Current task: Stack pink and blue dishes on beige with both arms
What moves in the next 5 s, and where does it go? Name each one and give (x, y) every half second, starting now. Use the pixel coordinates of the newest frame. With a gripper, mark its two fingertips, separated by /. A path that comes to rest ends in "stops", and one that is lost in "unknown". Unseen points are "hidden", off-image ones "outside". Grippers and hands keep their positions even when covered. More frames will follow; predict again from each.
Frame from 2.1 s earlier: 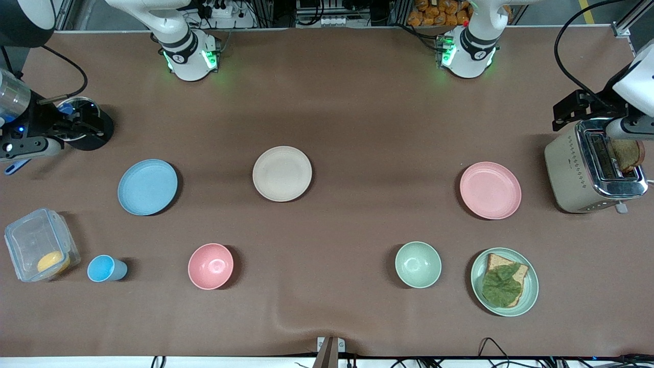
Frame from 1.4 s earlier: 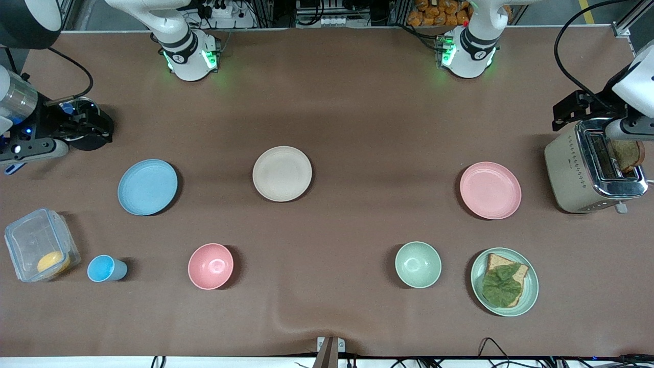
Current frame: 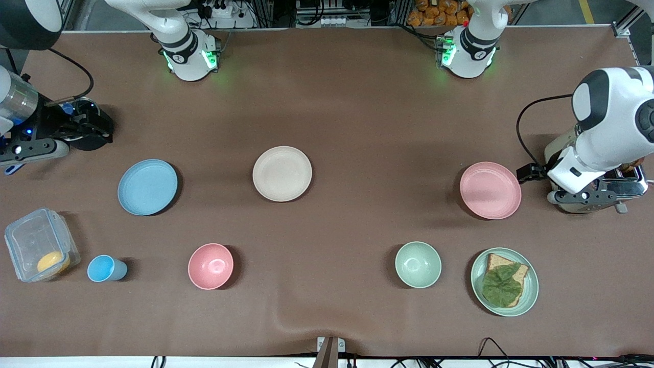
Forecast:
robot's left gripper: (521, 181)/(554, 181) (518, 189)/(550, 188) (514, 191)/(544, 190) (513, 193)/(543, 192) (512, 193)/(542, 192) (511, 193)/(540, 192) (512, 194)/(541, 192) (510, 194)/(539, 192) (511, 193)/(539, 192) (509, 194)/(534, 193) (504, 195)/(521, 195)

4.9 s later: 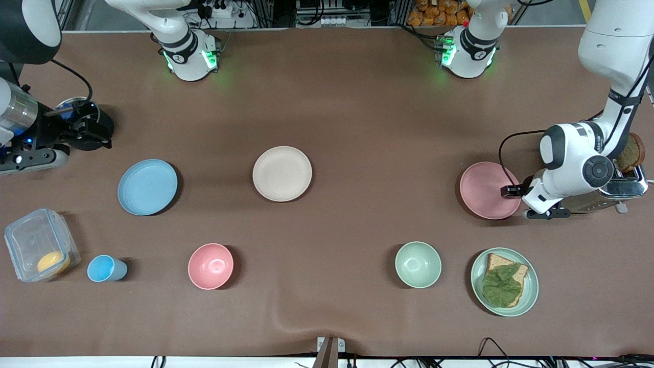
pink plate: (491, 190) (490, 193) (484, 199) (442, 199) (389, 190) (334, 179) (282, 169) stops
robot's left gripper: (503, 195)/(521, 194) (512, 196)/(518, 196) (511, 199)/(514, 199) (482, 201)/(484, 201) (383, 176)/(384, 176) (318, 162)/(320, 162) (310, 165)/(311, 166) (309, 169)/(310, 169) (302, 171)/(312, 171) (291, 175)/(321, 175) (389, 187)/(425, 183)

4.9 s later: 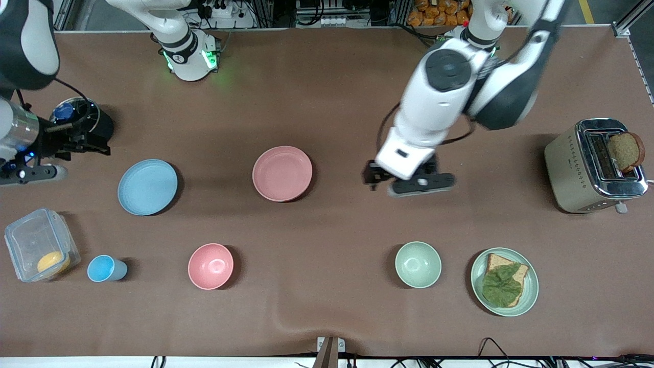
blue plate: (148, 187) (148, 187) (148, 187) (148, 187) (151, 186) (165, 184) (205, 174) (255, 163) (283, 163) (285, 167) (283, 170)
robot's left gripper: (374, 187)/(410, 183) (466, 172)/(507, 169) (515, 152)/(561, 152) (529, 145)/(575, 145) (533, 135)/(581, 135) (537, 133)/(586, 134) (550, 133)/(599, 134) (556, 132)/(606, 131) (548, 130)/(597, 131) stops
robot's right gripper: (72, 157)/(108, 152) (84, 178)/(112, 178) (106, 192)/(127, 191) (119, 192)/(130, 192) (124, 189)/(125, 189) (130, 182)/(130, 182) (179, 181)/(179, 180) (232, 169)/(232, 169) (258, 174)/(258, 174) (255, 178)/(261, 175) (219, 188)/(242, 174)

